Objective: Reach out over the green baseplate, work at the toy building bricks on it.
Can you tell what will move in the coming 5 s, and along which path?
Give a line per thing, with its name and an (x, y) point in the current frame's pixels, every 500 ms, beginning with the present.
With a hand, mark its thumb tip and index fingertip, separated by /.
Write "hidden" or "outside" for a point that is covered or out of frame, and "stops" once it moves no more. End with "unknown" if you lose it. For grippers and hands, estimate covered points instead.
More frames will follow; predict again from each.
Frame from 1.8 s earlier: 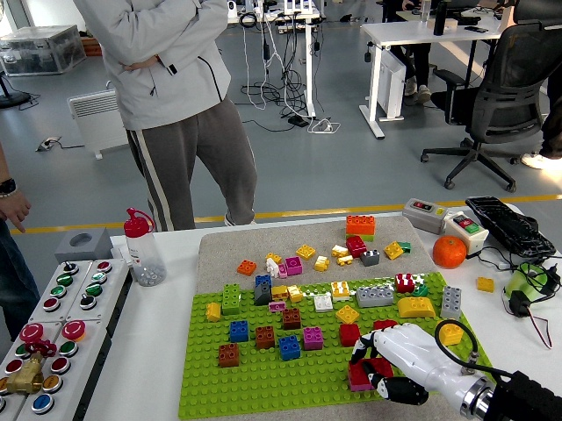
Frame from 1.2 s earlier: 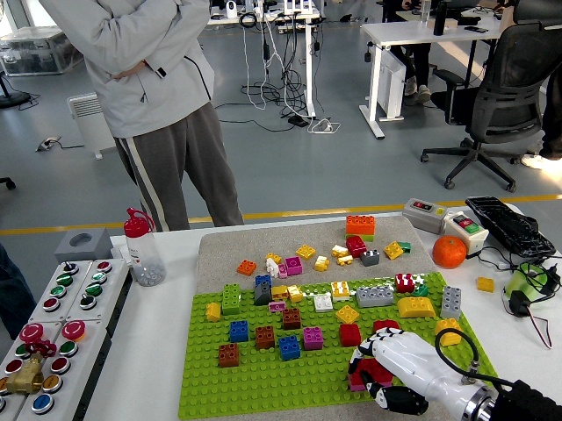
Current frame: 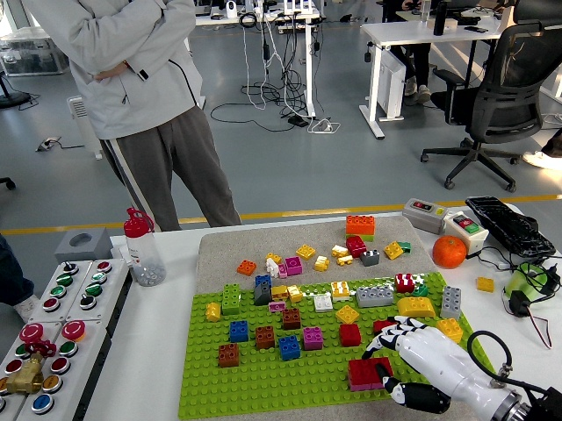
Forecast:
white robot hand: (378, 367)/(364, 358) (371, 377)/(359, 371) (370, 382)/(359, 377) (370, 382)/(360, 380) (369, 376)/(359, 374) (375, 350)/(363, 346) (390, 315)/(377, 303) (410, 305)/(403, 283) (433, 314)/(430, 294) (445, 326)/(435, 304) (454, 334)/(441, 310)

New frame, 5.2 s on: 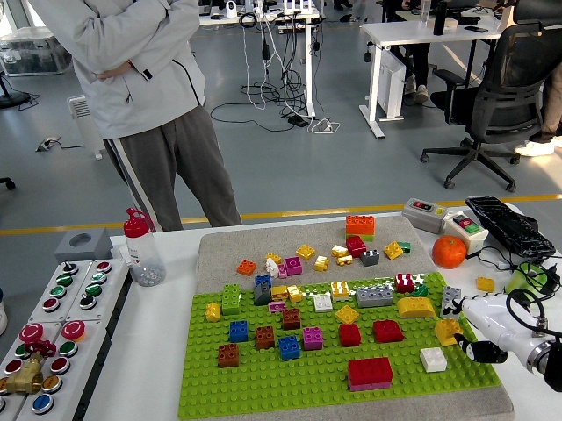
yellow square brick: (449, 332) (449, 332) (448, 332) (445, 333) (438, 327) (417, 316) (380, 334) (372, 352) (375, 355) stops
small white box: (130, 253) (130, 253) (130, 253) (130, 253) (130, 253) (130, 253) (130, 253) (141, 239) (207, 128) (229, 72) (206, 75)
white robot hand: (457, 335)/(443, 312) (457, 338)/(444, 316) (454, 340)/(443, 318) (448, 341)/(439, 319) (441, 336)/(431, 313) (422, 325)/(411, 301) (385, 344)/(372, 318) (377, 361)/(364, 335) (379, 363)/(366, 338) stops
human hand on the left: outside outside outside outside outside (179, 91)/(184, 102) (155, 225)/(135, 238) (156, 227)/(136, 237) (211, 117)/(207, 129) (230, 62)/(237, 75) (208, 65)/(215, 76)
human hand on the right: (108, 71)/(97, 78) (108, 71)/(97, 78) (107, 71)/(97, 78) (106, 72)/(96, 79) (118, 82)/(108, 88) (156, 101)/(152, 107) (213, 107)/(220, 112) (210, 108)/(215, 114) (232, 86)/(231, 101) (229, 61)/(232, 86) (201, 56)/(210, 87)

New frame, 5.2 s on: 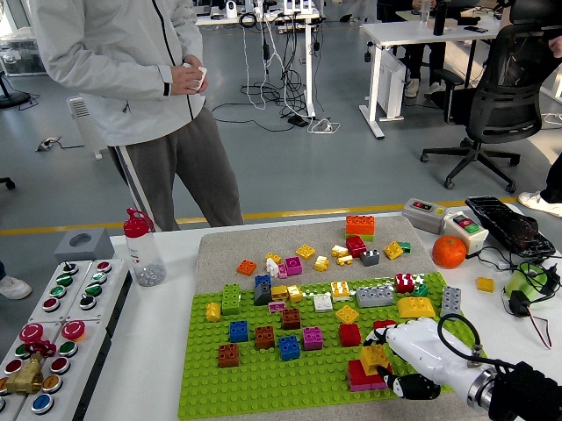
small white box: (194, 76) (184, 75) (183, 75) (186, 75) (188, 75) (191, 75) (190, 74) (189, 69) (184, 61) (174, 52) (165, 48)
human hand on the left: (195, 68)/(202, 76) (182, 70)/(190, 77) (182, 70)/(191, 77) (185, 71)/(194, 78) (187, 71)/(196, 79) (189, 70)/(199, 81) (188, 69)/(199, 81) (190, 65)/(200, 75) (184, 56)/(193, 67) (171, 47)/(180, 58) (163, 43)/(172, 53)
human hand on the right: (189, 58)/(198, 89) (181, 60)/(187, 89) (181, 60)/(187, 90) (184, 60)/(191, 90) (185, 60)/(192, 90) (188, 60)/(195, 90) (188, 60)/(195, 90) (187, 56)/(194, 85) (182, 49)/(187, 75) (173, 42)/(176, 67) (165, 37)/(168, 63)

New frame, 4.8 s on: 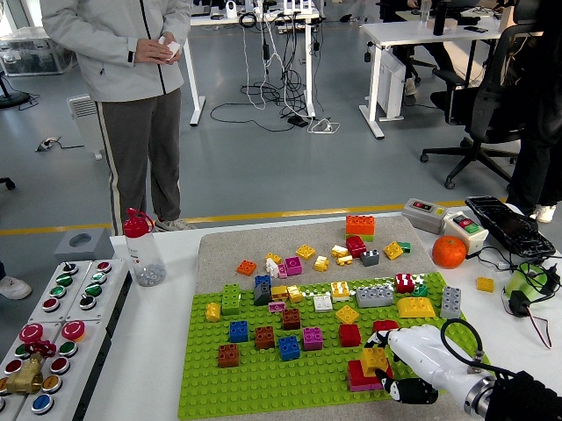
small white box: (169, 47) (161, 48) (161, 48) (163, 50) (169, 62) (176, 111) (163, 209) (159, 239) stops
white robot hand: (378, 371)/(367, 345) (376, 371)/(366, 345) (375, 371)/(365, 345) (375, 372)/(364, 346) (375, 373)/(364, 347) (375, 373)/(364, 347) (376, 372)/(365, 346) (377, 372)/(365, 342) (377, 372)/(363, 333) (370, 356)/(357, 316) (366, 352)/(353, 334)
human hand on the left: (163, 42)/(173, 53) (164, 42)/(172, 52) (165, 44)/(174, 52) (166, 48)/(176, 54) (172, 59)/(181, 68) (180, 105)/(187, 120) (169, 196)/(163, 220) (164, 226)/(156, 242) (167, 201)/(162, 211) (198, 140)/(195, 149) outside
human hand on the right: (167, 38)/(170, 62) (160, 36)/(165, 61) (159, 37)/(165, 61) (161, 40)/(167, 64) (168, 50)/(172, 76) (186, 83)/(192, 108) (198, 114)/(206, 121) (191, 106)/(192, 115) outside outside outside

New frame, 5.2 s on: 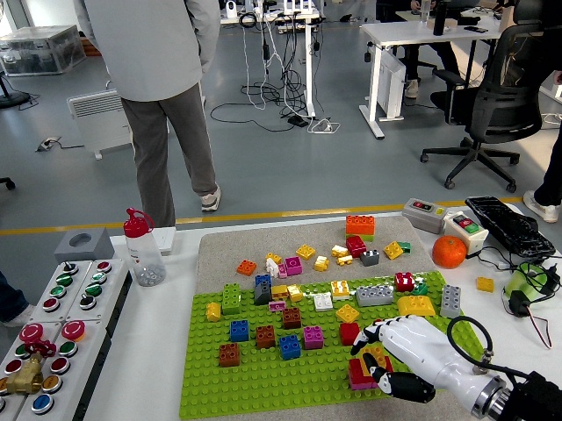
white robot hand: (366, 355)/(353, 353) (365, 357)/(354, 356) (366, 361)/(355, 358) (366, 363)/(356, 361) (365, 364)/(356, 363) (365, 364)/(356, 364) (372, 346)/(361, 345) (411, 307)/(400, 300) (444, 301)/(443, 268) (493, 267)/(490, 242) outside
human hand on the left: outside outside outside outside outside outside (25, 53)/(21, 57) outside (36, 31)/(38, 35) (76, 37)/(73, 44) (93, 33)/(89, 37)

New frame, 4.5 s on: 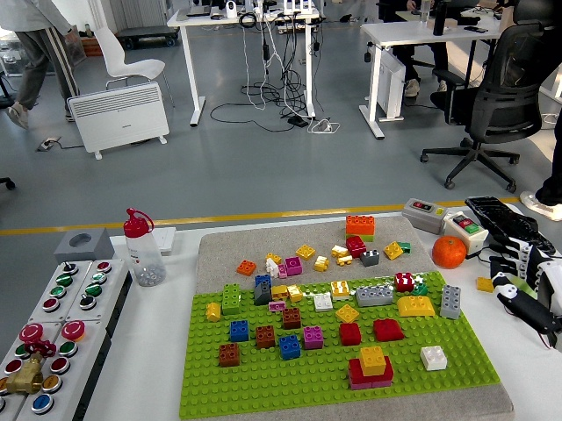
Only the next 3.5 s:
human hand on the left: (76, 37)/(73, 44) (93, 33)/(89, 37) (94, 32)/(89, 34) (107, 22)/(102, 26) (162, 11)/(161, 16) (183, 15)/(188, 19) stops
human hand on the right: outside (120, 17)/(123, 23) (145, 8)/(147, 13) (164, 6)/(166, 11) (163, 12)/(167, 18) outside outside outside

